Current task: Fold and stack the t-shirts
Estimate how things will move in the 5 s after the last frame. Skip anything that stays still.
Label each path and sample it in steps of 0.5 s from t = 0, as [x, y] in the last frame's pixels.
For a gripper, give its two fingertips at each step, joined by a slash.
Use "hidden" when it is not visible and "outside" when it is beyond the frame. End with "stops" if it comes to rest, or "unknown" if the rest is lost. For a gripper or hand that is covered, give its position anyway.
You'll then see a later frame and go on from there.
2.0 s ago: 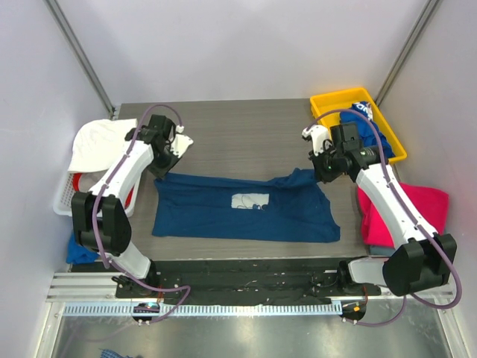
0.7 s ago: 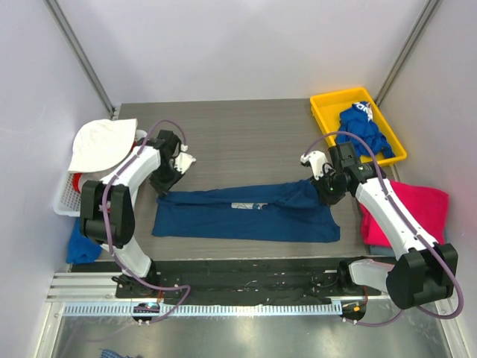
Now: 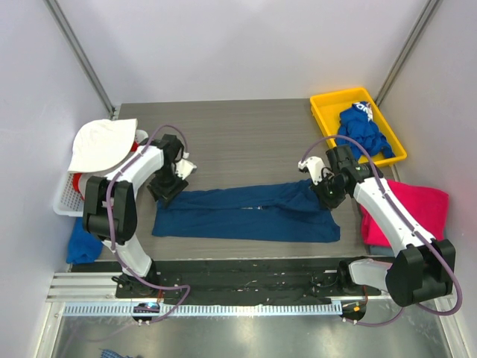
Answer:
robot's left gripper: [158, 200]/[166, 208] [167, 201]/[178, 209] [165, 204]/[177, 212] [163, 201]/[176, 210] stops
robot's right gripper: [322, 206]/[322, 206] [324, 210]/[324, 210] [323, 212]/[323, 212] [324, 214]/[324, 214] [324, 217]/[324, 217] [322, 223]/[322, 223] [324, 228]/[324, 228] [322, 232]/[327, 225] [313, 224]/[319, 216] [302, 215]/[309, 205] [301, 213]/[304, 208]

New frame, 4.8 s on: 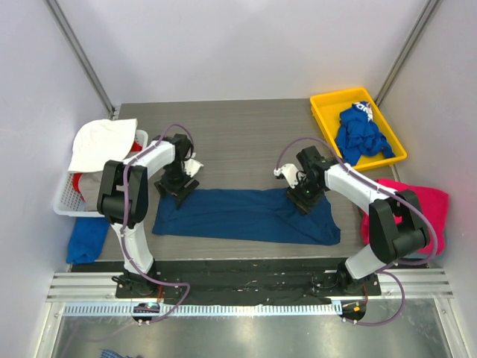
robot's left gripper: [164, 198]/[178, 208] [165, 197]/[179, 207] [165, 196]/[179, 207] [165, 197]/[179, 207] [164, 194]/[178, 204] [164, 194]/[178, 204] [161, 187]/[180, 201] [161, 187]/[180, 202] [161, 203]/[174, 215] [160, 211]/[170, 218] [164, 214]/[168, 217]
robot's right gripper: [301, 214]/[306, 206] [301, 211]/[302, 210] [298, 213]/[298, 213] [294, 224]/[294, 224] [289, 233]/[290, 231] [288, 234]/[290, 228] [292, 209]/[298, 196] [296, 203]/[304, 191] [300, 206]/[307, 195] [300, 207]/[306, 198] [300, 208]/[306, 200]

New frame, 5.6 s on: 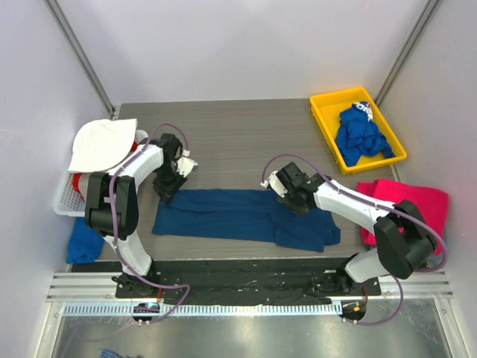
dark blue t-shirt: [247, 217] [247, 217] [245, 215] [244, 213] [247, 216] [247, 216] [247, 216] [247, 216] [247, 216] [247, 210] [243, 195]
robot's left gripper: [165, 201]/[168, 203] [164, 193]/[166, 195] [164, 181]/[166, 182] [165, 174]/[167, 176] [163, 190]/[165, 192] [161, 198]/[164, 201] [154, 201]/[165, 211] [158, 191]/[176, 206] [168, 195]/[185, 210] [167, 198]/[184, 213] [172, 198]/[189, 214]
robot's right gripper: [300, 211]/[305, 203] [301, 212]/[306, 205] [302, 213]/[306, 206] [302, 215]/[306, 208] [303, 216]/[307, 210] [303, 217]/[307, 210] [303, 217]/[307, 211] [301, 219]/[310, 205] [302, 217]/[310, 202] [302, 207]/[311, 192] [294, 170]/[304, 157]

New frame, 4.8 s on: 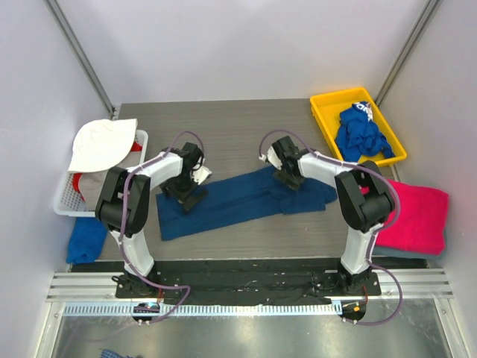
dark blue t-shirt: [245, 199] [240, 187] [244, 181] [248, 181] [250, 186] [250, 188] [249, 189] [249, 189] [249, 189] [251, 189] [253, 189]
robot's left gripper: [169, 198]/[186, 214] [181, 198]/[197, 213] [198, 196]/[213, 213] [209, 200]/[222, 218] [211, 207]/[224, 227] [208, 201]/[218, 225] [211, 189]/[223, 212] [210, 192]/[221, 216] [206, 202]/[215, 226] [205, 208]/[213, 232] [215, 217]/[220, 242]
robot's right gripper: [299, 185]/[308, 171] [292, 157]/[302, 145] [287, 140]/[296, 127] [285, 137]/[295, 125] [284, 137]/[294, 125] [285, 139]/[295, 127] [290, 145]/[300, 132] [290, 143]/[300, 130] [290, 145]/[300, 132] [291, 144]/[301, 131] [287, 136]/[297, 123]

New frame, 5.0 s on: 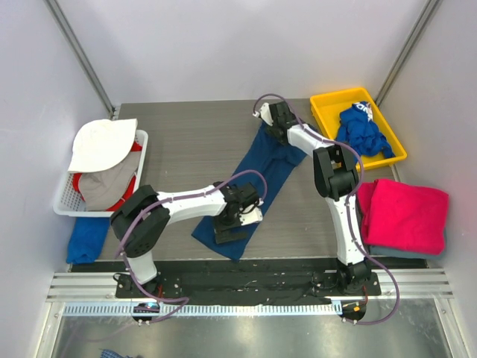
dark blue t-shirt: [253, 189] [257, 187] [261, 183] [264, 180] stops
robot's left gripper: [214, 217]/[219, 241] [225, 219]/[230, 243] [239, 213]/[244, 236] [255, 211]/[260, 234] [257, 212]/[262, 235] [254, 218]/[259, 243] [245, 195]/[253, 222] [221, 179]/[236, 203] [204, 165]/[224, 184] [193, 148]/[214, 163] [193, 149]/[213, 164]
robot's right gripper: [288, 137]/[297, 124] [282, 133]/[291, 120] [277, 130]/[287, 117] [271, 127]/[280, 114] [268, 127]/[277, 115] [271, 129]/[280, 116] [278, 126]/[290, 110] [301, 160]/[314, 143] [281, 217]/[286, 198] [269, 245]/[270, 226] [264, 252]/[265, 233]

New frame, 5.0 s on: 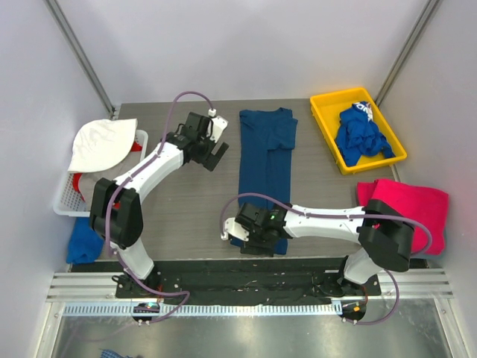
dark blue t-shirt: [264, 179] [264, 179] [264, 179] [264, 178] [264, 181] [262, 188] [263, 178] [264, 171] [264, 167] stops
robot's left gripper: [193, 149]/[213, 163] [193, 151]/[213, 165] [192, 155]/[212, 169] [191, 156]/[210, 171] [190, 156]/[210, 171] [190, 156]/[210, 171] [190, 158]/[209, 173] [189, 161]/[209, 175] [190, 161]/[209, 176] [191, 162]/[210, 177] [197, 165]/[216, 179]
robot's right gripper: [263, 252]/[264, 233] [261, 255]/[261, 237] [261, 254]/[261, 238] [260, 244]/[260, 239] [260, 244]/[260, 244] [255, 254]/[255, 254] [259, 213]/[259, 213] [270, 182]/[270, 182] [266, 170]/[266, 170] [269, 169]/[270, 165] [274, 162]/[276, 152]

